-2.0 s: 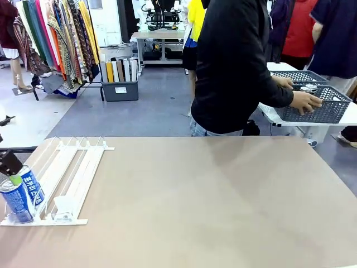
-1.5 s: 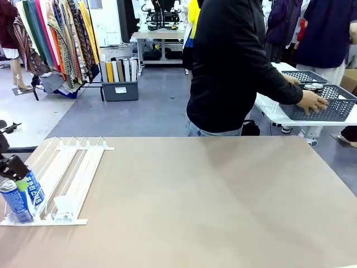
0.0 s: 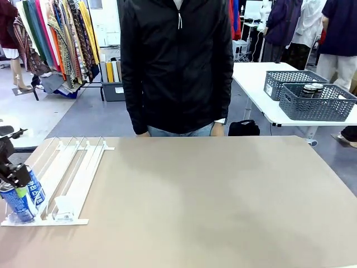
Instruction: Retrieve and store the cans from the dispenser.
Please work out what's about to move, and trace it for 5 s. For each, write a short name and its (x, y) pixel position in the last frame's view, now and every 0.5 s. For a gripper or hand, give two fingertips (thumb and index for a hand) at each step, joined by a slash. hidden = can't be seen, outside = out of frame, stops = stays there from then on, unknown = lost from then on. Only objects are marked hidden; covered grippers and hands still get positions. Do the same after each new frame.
blue Pocari Sweat can: (20, 201) (9, 184) (1, 170) hidden (3, 138) (103, 136) (151, 152) (180, 174) (174, 175) (176, 174) (178, 175)
blue Pocari Sweat can: (31, 186) (24, 194) (19, 200) stops
gray perforated plastic basket: (295, 85) (295, 85) (295, 85) (295, 85) (294, 82) (325, 48) (312, 88) (287, 149) (299, 162) (302, 165) (302, 165)
hand on the left: (150, 141)/(146, 147) (185, 138)/(183, 144) (223, 125)/(222, 131) (265, 82)/(266, 88) (284, 73)/(288, 79) (304, 50)/(311, 53) (281, 77)/(286, 83) (248, 116)/(249, 129) (257, 124)/(259, 139) (193, 133)/(192, 143) outside
hand on the right: (213, 136)/(216, 142) (218, 123)/(221, 129) (227, 104)/(231, 109) (247, 75)/(254, 75) outside (296, 45)/(303, 42) (292, 79)/(301, 77) (287, 122)/(298, 121) (301, 134)/(314, 132) (253, 136)/(260, 137) (216, 136)/(221, 140)
robot's left gripper: (23, 196)/(6, 196) (4, 184)/outside outside outside outside (109, 122)/(88, 124) (191, 164)/(172, 161) (190, 170)/(171, 167) (183, 173)/(166, 168) (185, 172)/(170, 167) (188, 174)/(169, 168)

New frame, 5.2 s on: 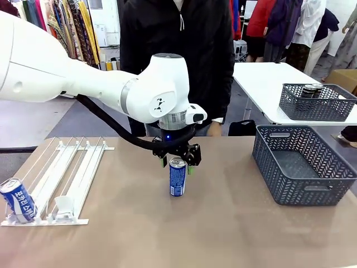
blue Pocari Sweat can: (177, 177) (177, 177) (177, 177) (179, 176) (225, 158) (295, 139) (304, 156) (309, 166) stops
hand on the left: outside (150, 140)/(146, 146) (171, 139)/(168, 145) (192, 150)/(190, 156) (231, 146)/(233, 151) (291, 117)/(298, 120) (289, 119)/(293, 127) (241, 126)/(240, 135) (162, 137)/(158, 143) (148, 140)/(145, 146) outside
hand on the right: (208, 136)/(213, 141) (209, 136)/(213, 141) (219, 136)/(223, 141) (232, 136)/(237, 141) (243, 136)/(247, 141) outside outside outside (221, 136)/(225, 142) (216, 137)/(220, 143) (217, 138)/(221, 144)
robot's left gripper: (190, 173)/(167, 166) (191, 152)/(165, 149) (105, 114)/(91, 129) outside outside outside outside outside outside outside (18, 172)/outside

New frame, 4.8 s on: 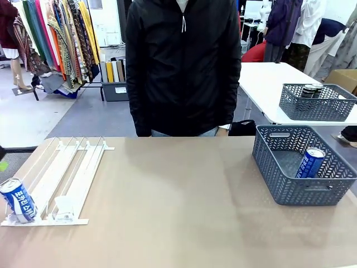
blue Pocari Sweat can: (19, 200) (19, 200) (19, 200) (19, 200) (19, 201) (17, 197) (11, 179) (7, 162) (3, 146) (21, 151) (146, 134)
hand on the left: outside outside outside (179, 140)/(175, 147) (178, 139)/(174, 146) (170, 140)/(167, 147) (171, 141)/(167, 147) outside outside outside outside
hand on the right: (216, 138)/(220, 144) (219, 137)/(222, 143) (232, 137)/(235, 143) (243, 138)/(246, 144) (239, 138)/(243, 144) (231, 137)/(235, 143) stops
robot's left gripper: (3, 169)/outside (29, 182)/outside (29, 189)/outside (27, 194)/outside (24, 197)/(1, 197) (23, 198)/(4, 197) (15, 182)/outside outside outside (14, 144)/outside (149, 130)/(132, 124)

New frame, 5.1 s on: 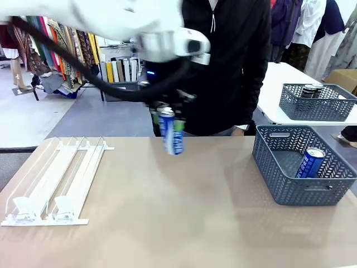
blue Pocari Sweat can: (171, 131) (191, 155) (184, 172) (184, 182) (185, 185) (186, 182) (187, 182) (188, 183) (188, 183) (194, 181) (226, 172)
hand on the left: outside outside outside outside outside outside outside outside outside (201, 161)/(197, 169) (197, 147)/(193, 154)
robot's left gripper: (171, 129)/(155, 123) (200, 153)/(185, 145) (191, 176)/(176, 166) (191, 184)/(177, 174) (192, 187)/(178, 177) (193, 183)/(180, 174) (195, 185)/(181, 175) (200, 180)/(178, 167) (191, 139)/(167, 135) (81, 107)/(66, 124) outside

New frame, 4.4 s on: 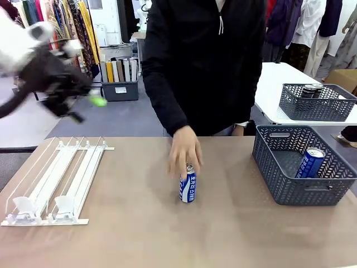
blue Pocari Sweat can: (309, 166) (309, 166) (309, 166) (309, 166) (309, 166) (309, 166) (309, 166) (310, 158) (318, 116) (310, 64) (298, 70)
blue Pocari Sweat can: (188, 183) (220, 174) (252, 165) (283, 156) (283, 156) (283, 156) (283, 156) (285, 149) (293, 112) (298, 65) (292, 71)
gray perforated plastic basket: (302, 165) (302, 165) (302, 165) (302, 165) (302, 165) (302, 165) (302, 165) (302, 158) (305, 120) (304, 68) (299, 73)
hand on the left: (202, 164)/(198, 173) (198, 150)/(194, 157) (194, 136)/(189, 142) (191, 123)/(185, 126) (173, 131)/(168, 136) (161, 136)/(158, 142) (221, 124)/(217, 133) (274, 130)/(271, 147) (290, 106)/(294, 114) (304, 57)/(311, 63) (302, 64)/(308, 69)
hand on the right: (232, 136)/(236, 142) (231, 136)/(235, 142) (230, 136)/(234, 142) (229, 136)/(233, 142) (222, 136)/(226, 142) (218, 136)/(221, 141) (266, 128)/(273, 130) (322, 128)/(330, 136) (304, 95)/(313, 99) (291, 52)/(297, 51) (283, 57)/(287, 55)
robot's left gripper: (109, 106)/(91, 120) outside outside outside stops

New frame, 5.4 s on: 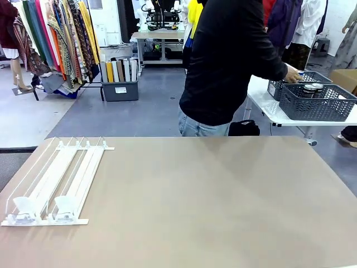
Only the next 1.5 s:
hand on the left: (298, 73)/(303, 79) (243, 119)/(242, 125) (172, 137)/(169, 144) (158, 139)/(154, 146)
hand on the right: outside (248, 103)/(254, 111) (229, 128)/(234, 133) (218, 136)/(222, 141)

